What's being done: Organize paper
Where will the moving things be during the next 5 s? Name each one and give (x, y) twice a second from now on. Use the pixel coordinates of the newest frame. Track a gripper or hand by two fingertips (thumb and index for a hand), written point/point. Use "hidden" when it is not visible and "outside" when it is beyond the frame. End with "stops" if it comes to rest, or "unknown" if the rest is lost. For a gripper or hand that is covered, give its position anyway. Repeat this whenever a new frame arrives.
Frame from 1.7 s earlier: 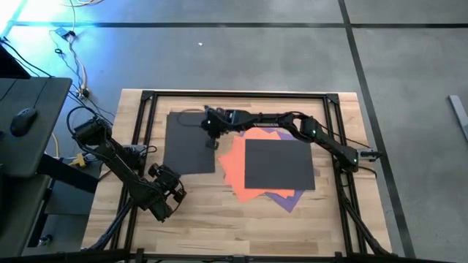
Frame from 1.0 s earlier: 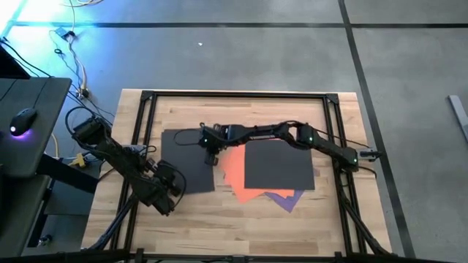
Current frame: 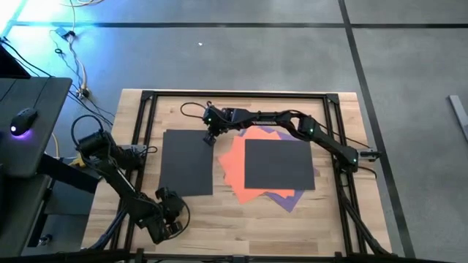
black paper sheet: (186, 162) (187, 162) (187, 162) (187, 162) (187, 162) (189, 161) (196, 164) stops
robot's left gripper: (180, 208)/(180, 208) (180, 209)/(180, 209) (165, 176)/(165, 176) (152, 166)/(152, 166) (162, 165)/(162, 165) (175, 168)/(175, 168) (168, 164)/(168, 164) (167, 166)/(167, 166) (168, 165)/(168, 165) (177, 187)/(177, 187) (177, 192)/(177, 192)
robot's right gripper: (209, 129)/(209, 129) (211, 135)/(211, 135) (218, 138)/(218, 138) (220, 146)/(220, 146) (220, 151)/(220, 151) (221, 151)/(221, 151) (223, 149)/(223, 149) (223, 147)/(223, 147) (221, 147)/(221, 147) (215, 132)/(215, 132) (216, 130)/(216, 130)

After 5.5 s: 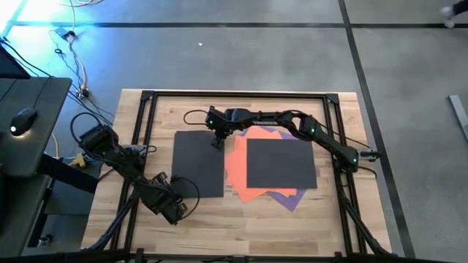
robot's left gripper: (175, 192)/(175, 192) (173, 194)/(173, 194) (168, 190)/(168, 190) (166, 190)/(166, 190) (168, 186)/(168, 186) (156, 170)/(156, 170) (169, 166)/(169, 166) (171, 164)/(171, 164) stops

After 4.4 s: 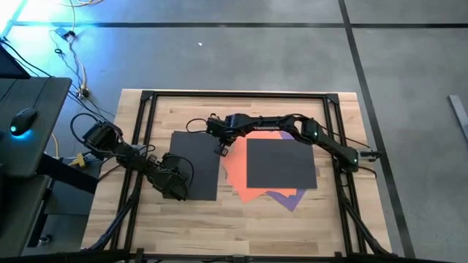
robot's left gripper: (170, 165)/(170, 165) (172, 165)/(172, 165) (168, 164)/(168, 164) (172, 163)/(172, 163) (184, 168)/(184, 168) (186, 168)/(186, 168) (190, 171)/(190, 171) (184, 180)/(184, 180) (197, 175)/(197, 175) (225, 172)/(225, 172) (228, 170)/(228, 170)
robot's right gripper: (224, 140)/(224, 140) (220, 143)/(220, 143) (222, 142)/(222, 142) (221, 143)/(221, 143) (215, 144)/(215, 144) (213, 145)/(213, 145) (211, 145)/(211, 145) (237, 153)/(237, 153) (256, 184)/(256, 183) (251, 191)/(249, 178) (248, 183)/(248, 178)

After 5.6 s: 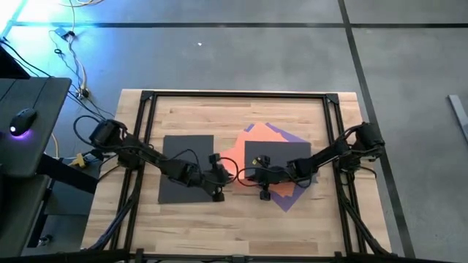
black paper sheet: (279, 163) (279, 163) (279, 163) (279, 164) (278, 165) (274, 166) (269, 167) (266, 167) (260, 165) (240, 153) (230, 149)
robot's left gripper: (234, 177)/(234, 177) (246, 173)/(247, 181) (249, 179)/(249, 181) (250, 179)/(250, 179) (249, 179)/(249, 179) (249, 179)/(248, 185) (246, 179)/(245, 186) (249, 178)/(248, 185) (241, 175)/(241, 175) (233, 174)/(233, 174) (223, 173)/(223, 173)
robot's right gripper: (247, 179)/(247, 179) (247, 179)/(247, 179) (247, 179)/(247, 179) (249, 187)/(249, 185) (249, 186)/(249, 183) (249, 182)/(249, 181) (250, 184)/(250, 184) (248, 190)/(248, 190) (248, 192)/(248, 192) (240, 178)/(240, 178) (229, 176)/(229, 176)

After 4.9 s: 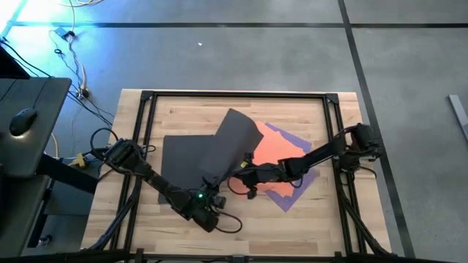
black paper sheet: (231, 147) (224, 156) (222, 156) (214, 160) (207, 177) (205, 169) (198, 169) (189, 169) (188, 175) (187, 169) (186, 169)
robot's left gripper: (225, 173)/(225, 173) (208, 173)/(208, 173) (190, 169)/(190, 169) (178, 177)/(178, 177) (175, 190)/(175, 190) (174, 191)/(174, 191) (173, 190)/(173, 190) (174, 186)/(174, 186) stops
robot's right gripper: (230, 175)/(230, 175) (223, 181)/(223, 181) (218, 178)/(218, 178) (205, 187)/(205, 187) (202, 222)/(202, 222) (217, 205)/(217, 205) (198, 203)/(198, 203) (200, 203)/(200, 203) (199, 211)/(199, 211) (207, 197)/(207, 197) (198, 195)/(198, 195)

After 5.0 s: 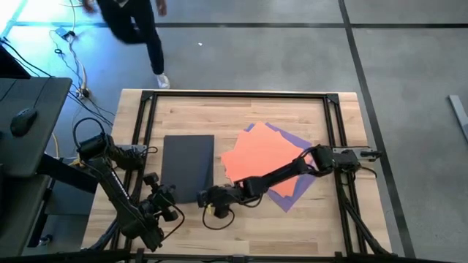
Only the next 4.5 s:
hand on the left: (94, 9)/(91, 14) outside outside outside (12, 51)/(10, 58) (23, 54)/(27, 61) (29, 54)/(34, 61) (51, 54)/(56, 62) (86, 66)/(90, 76) outside
hand on the right: (159, 12)/(162, 16) (132, 35)/(136, 40) (128, 40)/(131, 45) (123, 45)/(126, 50) (120, 47)/(124, 53) (119, 47)/(122, 53) (116, 50)/(119, 56) (99, 68)/(104, 74) (82, 69)/(86, 75) outside
robot's left gripper: (175, 185)/(175, 185) (175, 185)/(175, 185) (175, 185)/(175, 185) (175, 185)/(175, 185) (175, 185)/(175, 185) (175, 185)/(175, 185) (175, 186)/(175, 186) (174, 186)/(174, 186) (179, 187)/(179, 187) (185, 190)/(185, 190)
robot's right gripper: (198, 195)/(198, 195) (199, 194)/(199, 194) (202, 193)/(202, 193) (204, 193)/(199, 191) (206, 194)/(197, 191) (208, 198)/(200, 193) (210, 177)/(207, 171) (209, 167)/(208, 161) (205, 146)/(206, 140) (211, 144)/(212, 138)

